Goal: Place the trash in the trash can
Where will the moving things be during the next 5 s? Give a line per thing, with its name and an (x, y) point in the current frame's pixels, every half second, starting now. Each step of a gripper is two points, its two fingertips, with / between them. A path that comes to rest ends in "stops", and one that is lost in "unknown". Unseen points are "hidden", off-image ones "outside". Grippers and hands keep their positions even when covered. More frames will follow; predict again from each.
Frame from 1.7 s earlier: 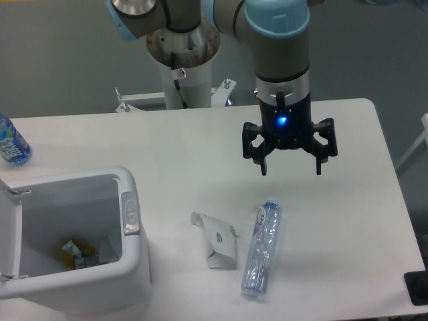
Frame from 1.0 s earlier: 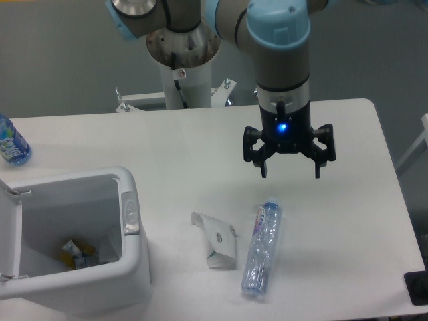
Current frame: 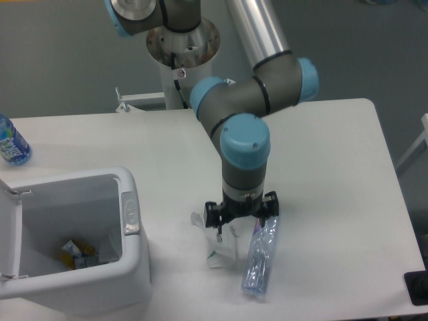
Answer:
white plastic wrapper: (217, 241) (218, 241) (218, 241) (217, 239) (215, 235) (178, 233) (130, 231) (83, 229) (81, 249) stops
gripper: (259, 224)/(221, 230) (243, 239)/(206, 246) (238, 239)/(206, 245) (221, 232)/(221, 232) (222, 220)/(222, 220) (232, 222)/(232, 222) (160, 220)/(160, 220) (87, 207)/(79, 205) (116, 204)/(55, 191) (243, 208)/(192, 213) (286, 244)/(239, 249)

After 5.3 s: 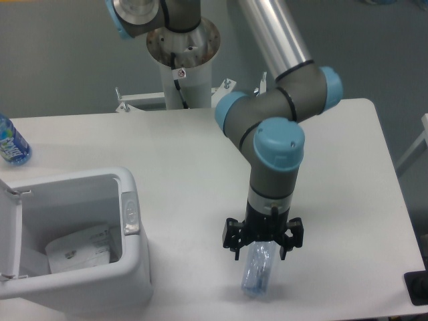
crushed clear plastic bottle: (261, 249) (261, 249) (261, 249) (261, 249) (261, 249) (260, 249) (262, 249) (275, 258) (256, 258) (172, 239) (82, 234)
gripper: (281, 256)/(239, 255) (277, 262)/(238, 259) (280, 274)/(242, 268) (273, 281)/(235, 275) (272, 282)/(235, 276) (269, 282)/(244, 278) (269, 281)/(246, 277) (285, 293)/(258, 292) (288, 303)/(248, 307) (176, 271)/(130, 269) (89, 263)/(42, 257)

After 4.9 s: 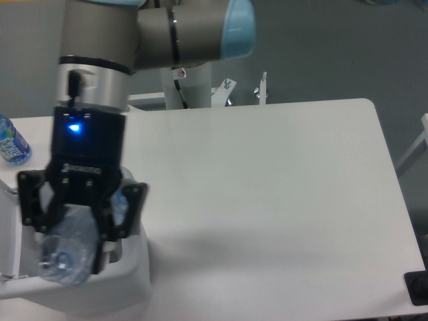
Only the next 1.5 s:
crushed clear plastic bottle: (85, 233) (57, 243) (88, 245) (90, 251)
gripper: (93, 263)/(47, 257) (57, 277)/(13, 268) (73, 274)/(8, 260) (222, 251)/(157, 255)

